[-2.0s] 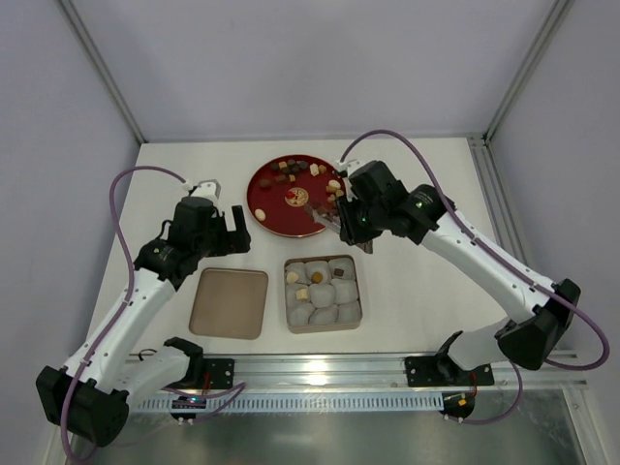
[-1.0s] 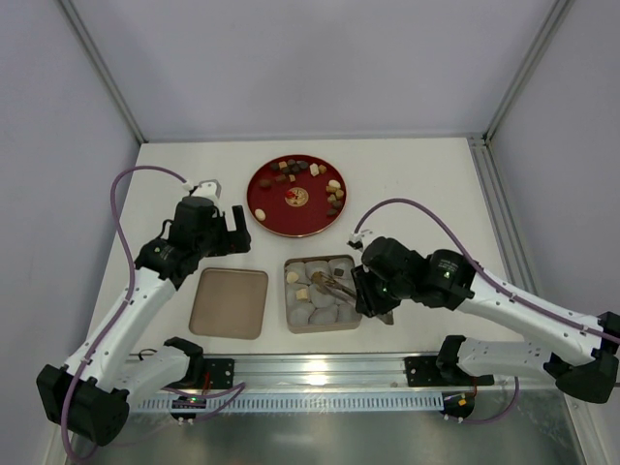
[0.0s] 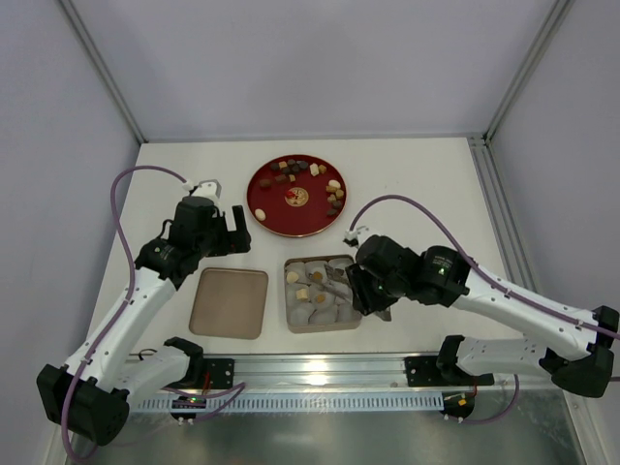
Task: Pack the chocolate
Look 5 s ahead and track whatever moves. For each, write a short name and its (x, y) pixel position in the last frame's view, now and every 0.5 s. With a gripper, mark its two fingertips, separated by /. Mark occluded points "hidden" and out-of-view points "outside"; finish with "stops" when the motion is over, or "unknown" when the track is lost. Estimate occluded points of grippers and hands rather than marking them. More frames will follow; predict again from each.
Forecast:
metal tongs: (351, 294) (353, 210) (343, 188) (344, 190) (345, 192) (346, 195) (345, 196) (343, 196) (340, 193) (342, 196) (354, 234)
rectangular caramel-coloured chocolate: (330, 189) (330, 189) (330, 189) (330, 189) (330, 189) (330, 189) (330, 189) (330, 188) (327, 187) (325, 185) (329, 216)
robot's right gripper: (356, 304)/(369, 297) (353, 215)/(366, 212) (343, 194)/(355, 192) (343, 196)/(354, 193) (345, 199)/(355, 197) (344, 203)/(354, 201) (345, 203)/(356, 199) (343, 204)/(351, 201) (338, 196)/(345, 193) (341, 201)/(349, 199) (356, 237)/(364, 234)

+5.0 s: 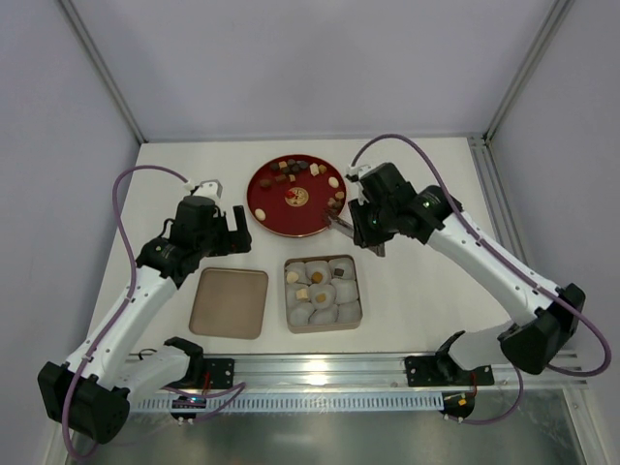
metal tongs: (355, 235) (365, 274) (372, 298) (373, 304) (371, 301) (376, 252) (399, 188) (400, 182) (399, 186) stops
rectangular caramel-coloured chocolate: (329, 217) (333, 252) (339, 277) (341, 286) (342, 297) stops
robot's right gripper: (357, 241)/(365, 238) (372, 284)/(379, 280) (378, 309)/(386, 305) (378, 314)/(387, 310) (376, 312)/(387, 308) (380, 263)/(393, 260) (399, 190)/(412, 192) (393, 190)/(409, 193) (390, 201)/(407, 204) (387, 202)/(408, 205) (383, 197)/(411, 201)

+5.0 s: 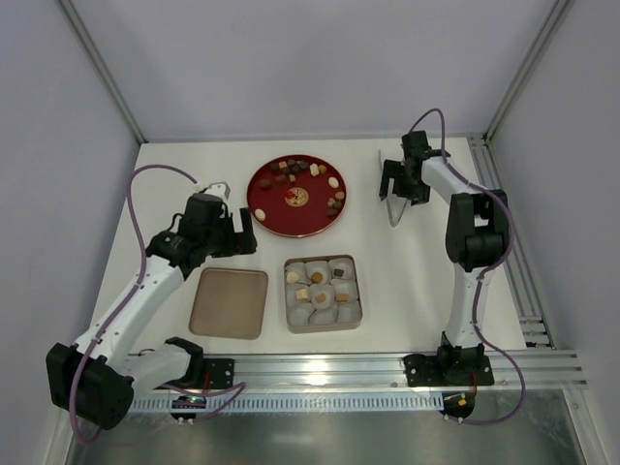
square tan tin lid: (229, 303) (229, 303) (229, 303) (229, 303) (231, 297) (234, 286) (238, 285) (240, 285) (241, 284) (243, 281) (247, 278)
robot's left gripper: (221, 246)/(255, 243) (228, 263)/(259, 259) (248, 282)/(266, 281) (261, 281)/(272, 281) (269, 274)/(269, 274) (269, 258)/(270, 258) (271, 254)/(272, 253) (272, 252)/(273, 252) (274, 251)/(275, 251) (276, 247)/(277, 247) (267, 246)/(283, 238)
robot's right gripper: (383, 200)/(411, 204) (383, 174)/(411, 178) (364, 195)/(391, 195) (359, 207)/(384, 205) (345, 228)/(366, 225) (299, 265)/(316, 261) (272, 281)/(286, 280) (263, 278)/(277, 278) (259, 279)/(271, 279) (257, 279)/(266, 279) (260, 275)/(263, 275)

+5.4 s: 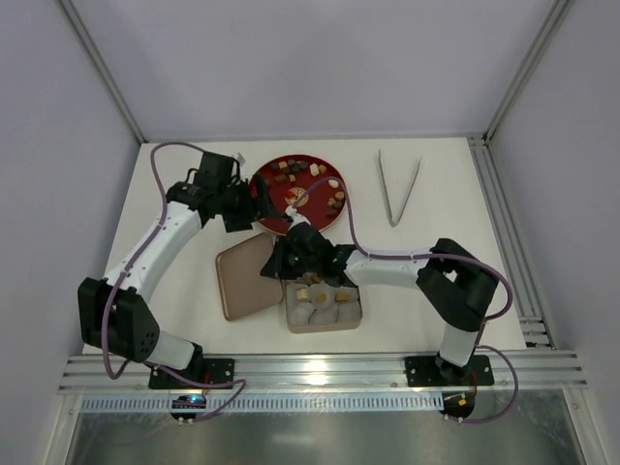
square tan tin lid: (250, 276) (276, 240) (303, 204) (315, 192) (314, 197) (309, 195) (304, 191) (301, 192) (308, 184) (306, 192) (306, 225)
robot's left gripper: (253, 226)/(279, 216) (240, 198)/(270, 199) (293, 225)/(323, 254) (305, 211)/(329, 235) (308, 207)/(324, 224) (308, 206)/(314, 212) (307, 205)/(309, 207) (305, 204)/(306, 206) (311, 215)/(313, 217) (289, 190)/(292, 190) (300, 226)/(301, 225)
robot's right gripper: (263, 271)/(266, 271) (302, 223)/(305, 223) (325, 197)/(328, 198) (332, 193)/(334, 194) (329, 195)/(332, 196) (325, 193)/(328, 194) (321, 189)/(325, 190) (311, 178)/(335, 189) (336, 141)/(361, 154) (362, 159)/(387, 171) (364, 212)/(389, 222)

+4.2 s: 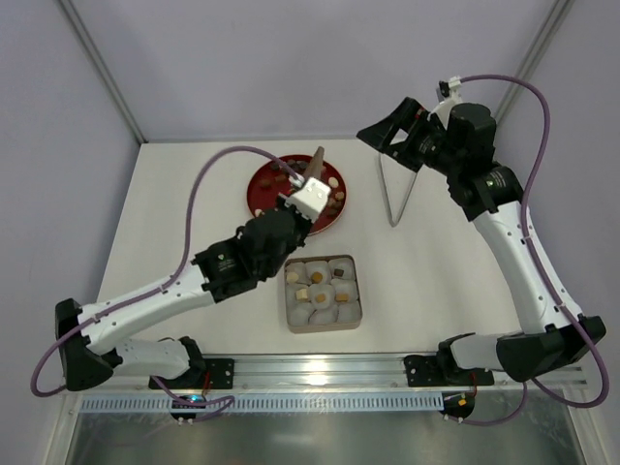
square tan tin lid: (313, 178) (299, 205) (312, 242) (317, 258) (319, 272) (321, 279) (319, 283) stops
robot's left gripper: (304, 203)/(307, 205) (293, 202)/(294, 201) (301, 235)/(302, 234) (306, 253)/(306, 251) (308, 265)/(309, 264) (309, 272)/(310, 271) (310, 277)/(310, 275) (306, 281)/(307, 279) (297, 283)/(302, 276) (287, 287)/(294, 278) (282, 289)/(291, 281)
robot's right gripper: (359, 134)/(384, 148) (362, 186)/(387, 197) (366, 223)/(390, 232) (363, 244)/(387, 253) (358, 251)/(382, 259) (352, 256)/(376, 263) (351, 257)/(375, 265) (350, 261)/(374, 268) stops

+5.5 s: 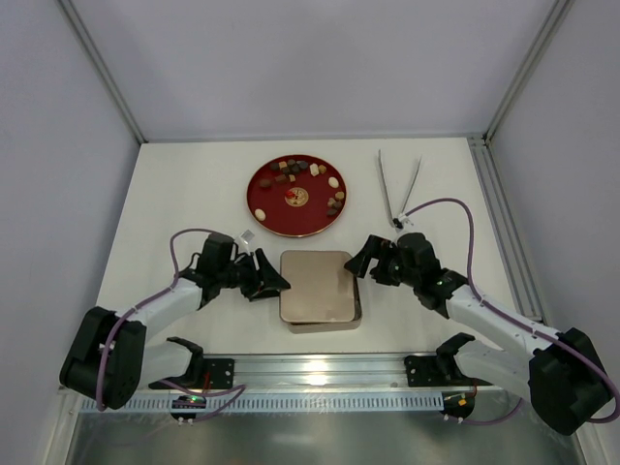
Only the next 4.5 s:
robot's left gripper: (279, 292)/(289, 285) (279, 292)/(288, 285) (280, 289)/(289, 284) (282, 292)/(292, 289) (284, 293)/(294, 291) (284, 297)/(294, 295) (284, 298)/(295, 297) stops
robot's right gripper: (346, 265)/(370, 271) (343, 268)/(366, 273) (342, 271)/(363, 275) (342, 272)/(359, 276) (343, 273)/(358, 276) (344, 275)/(358, 278) (345, 279)/(359, 281) (346, 281)/(359, 282) (346, 284)/(359, 285) (347, 289)/(360, 289)

